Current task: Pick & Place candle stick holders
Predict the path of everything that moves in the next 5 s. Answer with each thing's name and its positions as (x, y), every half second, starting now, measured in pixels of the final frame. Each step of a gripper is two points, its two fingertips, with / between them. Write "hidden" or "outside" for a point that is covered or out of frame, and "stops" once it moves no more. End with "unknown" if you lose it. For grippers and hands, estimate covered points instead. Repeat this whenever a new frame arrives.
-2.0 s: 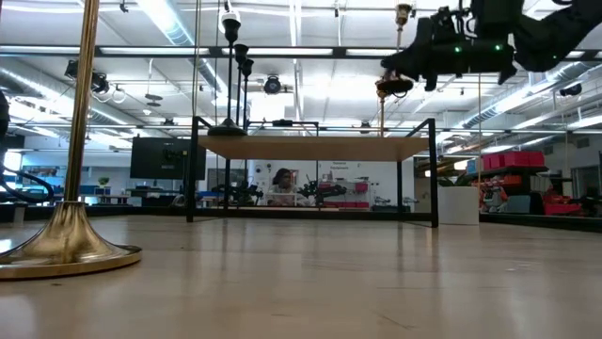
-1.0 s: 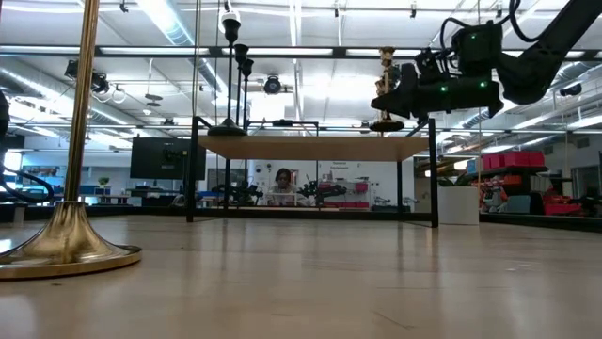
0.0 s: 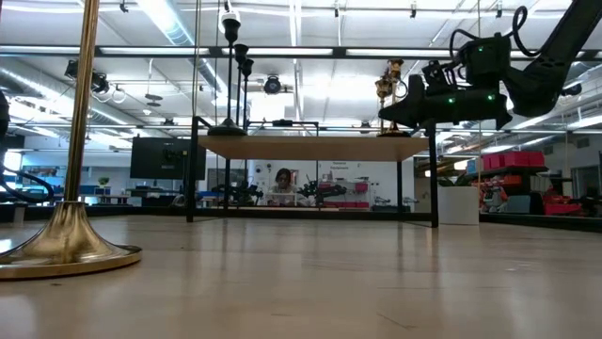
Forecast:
robot's right gripper: (377, 113)/(377, 113) (371, 114)/(371, 115) (372, 116)/(372, 116) (372, 113)/(373, 114) (370, 111)/(371, 112) (370, 114)/(370, 115) (370, 113)/(370, 114) (368, 110)/(371, 113) (383, 88)/(386, 95) (409, 80)/(412, 86) (446, 22)/(431, 40)

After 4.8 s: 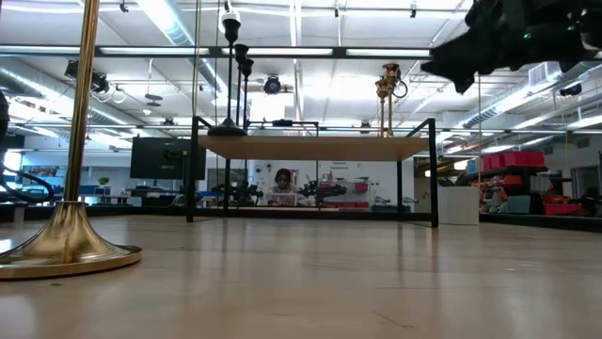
tall gold candlestick holder: (76, 139) (76, 139) (76, 139) (76, 139) (76, 139) (76, 139) (75, 139) (107, 117) (195, 62) (265, 19) hidden
robot's left gripper: outside outside outside (51, 6)/outside (90, 31)/outside (136, 37)/outside (132, 31)/(116, 8) (126, 18)/(126, 18) outside outside outside
robot's right gripper: (426, 57)/(420, 69) outside outside outside outside outside outside outside outside outside outside

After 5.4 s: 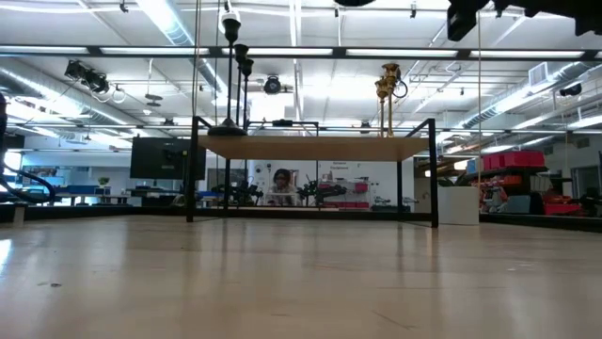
tall gold candlestick holder: (355, 2) (357, 2) (359, 3) (360, 3) (359, 4) (358, 5) (366, 4) (384, 7) (409, 15) (408, 31) (398, 47)
robot's left gripper: outside outside outside outside outside outside outside outside outside outside (297, 9)/(298, 4)
robot's right gripper: outside outside outside outside outside outside outside outside outside (396, 5)/(397, 5) (387, 38)/(387, 39)

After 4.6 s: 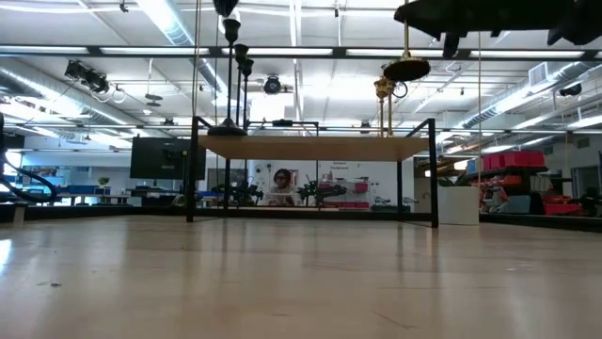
tall gold candlestick holder: (406, 34) (396, 50) (395, 59) (402, 69) (394, 80) (391, 84) (396, 85) stops
robot's left gripper: outside (296, 12)/(297, 7) (289, 0)/outside stops
robot's right gripper: (395, 11)/(395, 12) (385, 41)/(385, 42) (384, 57)/(384, 57) (391, 68)/(391, 68) (382, 84)/(382, 84) (381, 86)/(381, 86) (385, 87)/(385, 87) (387, 90)/(387, 90) (386, 89)/(388, 92) (397, 81)/(399, 86) (422, 77)/(420, 84)

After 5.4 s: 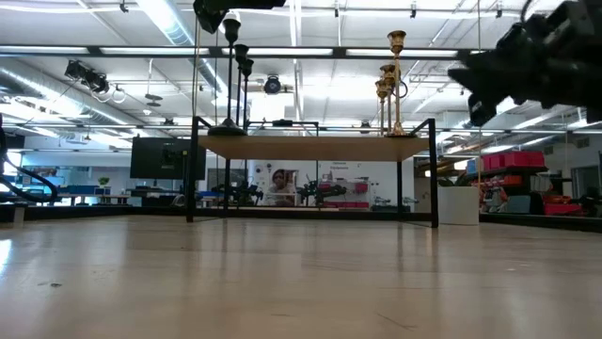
robot's left gripper: outside (288, 5)/outside outside outside outside (184, 84)/(183, 80) (160, 119)/(158, 117) (156, 52)/(154, 48) (161, 58)/(161, 54) (162, 59)/(162, 55) (153, 79)/(151, 75)
robot's right gripper: (455, 62)/(447, 73) (473, 41)/(462, 52) (492, 11)/(477, 23) (492, 12)/(477, 24) outside outside outside outside (505, 62)/(492, 68) (508, 71)/(494, 76) (508, 70)/(494, 76)

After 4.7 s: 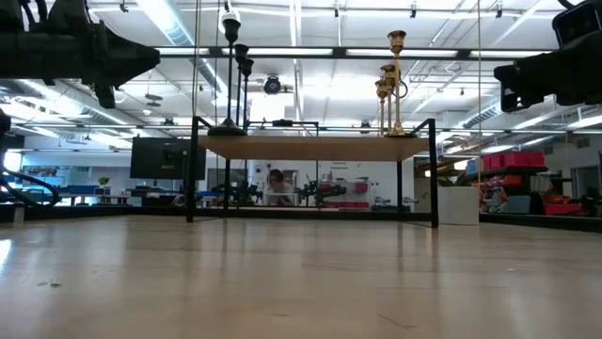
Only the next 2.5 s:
robot's left gripper: (162, 59)/(162, 56) (120, 54)/(113, 49) (115, 39)/(107, 34) stops

